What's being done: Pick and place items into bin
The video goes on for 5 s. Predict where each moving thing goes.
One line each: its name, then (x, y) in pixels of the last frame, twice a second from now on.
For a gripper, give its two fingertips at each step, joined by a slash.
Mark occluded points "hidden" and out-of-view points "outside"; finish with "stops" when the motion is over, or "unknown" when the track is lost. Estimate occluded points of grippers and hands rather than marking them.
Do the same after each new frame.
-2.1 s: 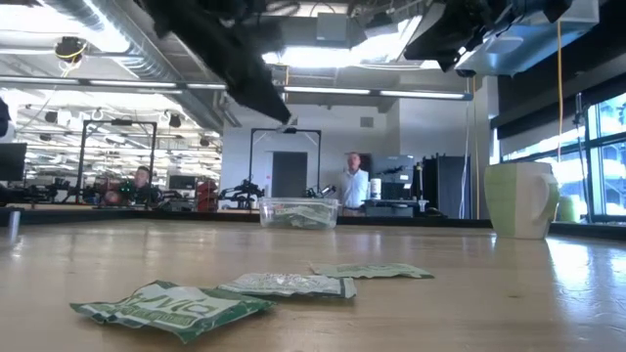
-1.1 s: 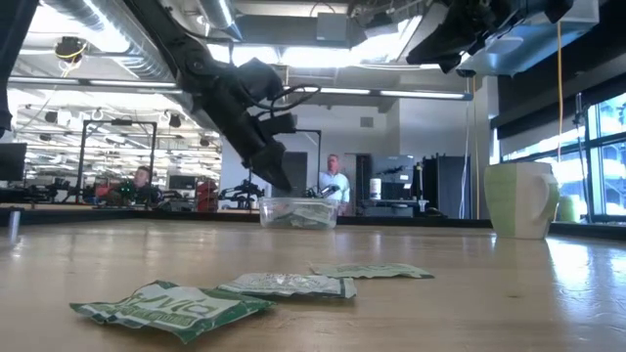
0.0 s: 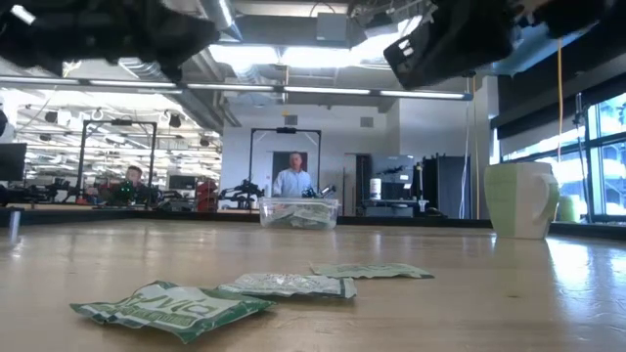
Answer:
green and white sweetener packet: (372, 271) (371, 269) (371, 267) (371, 259) (363, 211) (327, 74) (311, 147) (307, 188) (308, 196) (308, 205) (307, 210)
robot's left gripper: (220, 34)/(217, 27) (211, 53)/(209, 47) (211, 55)/(209, 48) (211, 56)/(209, 50) (211, 56)/(209, 50) (211, 62)/(209, 56) (210, 66)/(206, 60) (209, 72)/(206, 66) (207, 81)/(204, 75) (206, 80)/(202, 74) (198, 71)/(192, 65)
robot's right gripper: (416, 72)/(404, 78) (406, 158)/(390, 160) (407, 256)/(389, 252) (403, 266)/(398, 265) (386, 192)/(386, 192) (325, 61)/(325, 61) (315, 153)/(315, 153) (311, 184)/(311, 184) (313, 187)/(313, 187) (315, 200)/(315, 200) (311, 161)/(315, 163)

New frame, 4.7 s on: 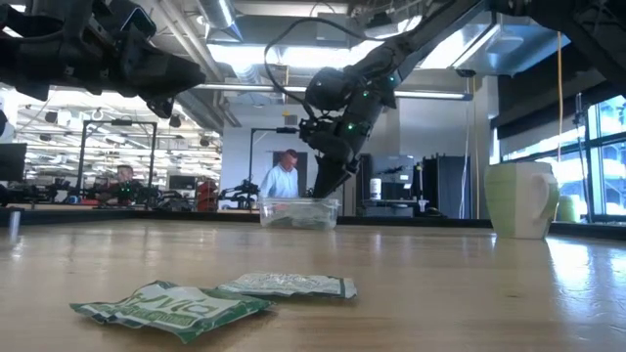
green and white sweetener packet: hidden hidden hidden hidden hidden hidden hidden hidden hidden (208, 118) (287, 162)
robot's left gripper: (204, 78)/(199, 71) (187, 58)/(178, 52) (95, 59)/(84, 50) outside outside outside outside outside outside (203, 115)/(203, 115) (284, 156)/(284, 156)
robot's right gripper: (314, 199)/(315, 200) (323, 114)/(325, 118) (371, 57)/(372, 67) (374, 58)/(374, 68) (373, 57)/(374, 68) (373, 58)/(375, 69) (376, 61)/(377, 72) (376, 62)/(377, 73) (380, 67)/(381, 77) (380, 67)/(381, 77) (386, 75)/(386, 84)

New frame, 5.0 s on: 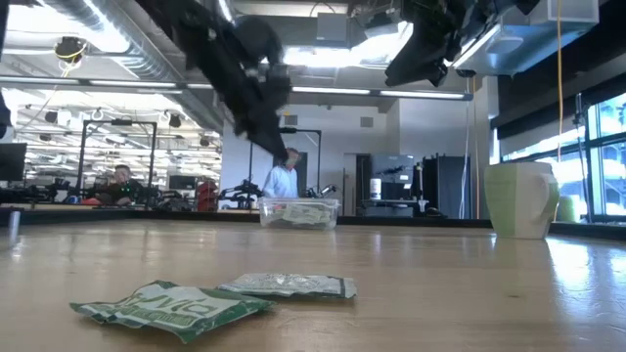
white sweetener packet with green edge: (289, 286) (289, 286) (289, 286) (289, 286) (289, 286) (289, 286) (287, 285) (296, 244) (316, 128) (317, 85) (310, 165)
green and white sweetener packet: (287, 162) (286, 185) (285, 207) stops
robot's left gripper: (284, 156)/(284, 156) (281, 202)/(281, 202) (289, 141)/(293, 141) (272, 43)/(272, 36) (235, 65)/(233, 58) (235, 53)/(233, 46) (235, 51)/(233, 44) (235, 52)/(233, 45) (234, 49)/(231, 41) (234, 47)/(230, 39) (232, 58)/(229, 50)
robot's right gripper: (386, 75)/(386, 84) (389, 78)/(389, 87) (387, 62)/(383, 70) (357, 46)/(344, 54) (341, 174)/(313, 174) (328, 248)/(299, 240) (328, 273)/(316, 268) (323, 282)/(321, 282) (330, 71)/(330, 71) (314, 79)/(314, 79) (312, 178)/(312, 178)

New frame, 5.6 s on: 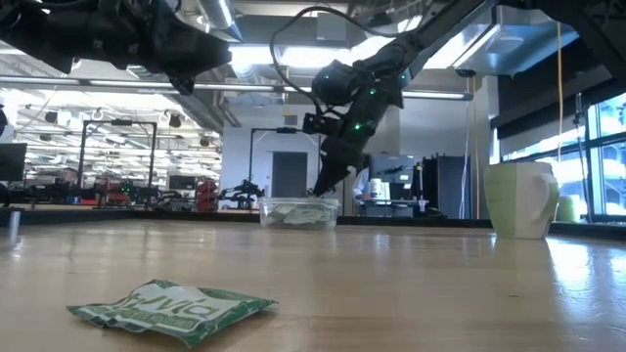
green Truvia packet: (172, 311) (172, 311) (172, 311) (172, 311) (175, 307) (183, 297) (201, 269) (287, 102) (293, 159) (296, 198) (296, 208)
robot's left gripper: (231, 57)/(227, 49) (220, 51)/(213, 43) (224, 73)/(210, 65) (242, 133)/(218, 127) (190, 223)/(142, 223) (192, 280)/(160, 288) (167, 276)/(166, 276) (290, 90)/(290, 90) (291, 154)/(291, 154) (293, 192)/(294, 192) (275, 99)/(275, 95)
robot's right gripper: (314, 195)/(314, 195) (308, 140)/(312, 142) (337, 22)/(338, 32) (382, 24)/(380, 38) (386, 22)/(384, 36) (387, 24)/(384, 38) (388, 27)/(385, 40) (390, 29)/(387, 42) (397, 36)/(394, 47) (398, 40)/(395, 51) (430, 41)/(427, 49)

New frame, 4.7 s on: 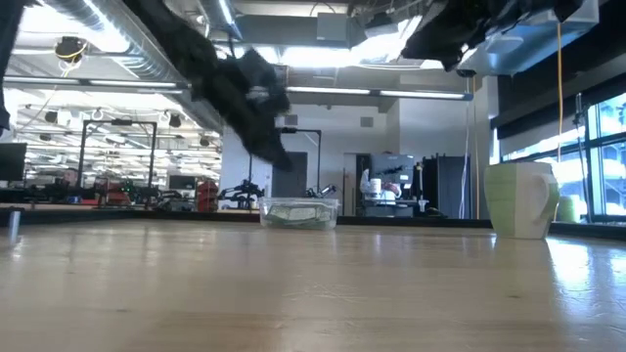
robot's left gripper: (291, 173)/(293, 172) (241, 63)/(240, 57) (185, 52)/(183, 46) (174, 78)/(174, 72) (176, 91)/(176, 86) stops
robot's right gripper: (403, 42)/(400, 53) (445, 60)/(442, 67) (459, 69)/(457, 77) (473, 73)/(470, 82) (477, 85)/(475, 93) (477, 102)/(475, 109) (475, 107)/(475, 111) stops

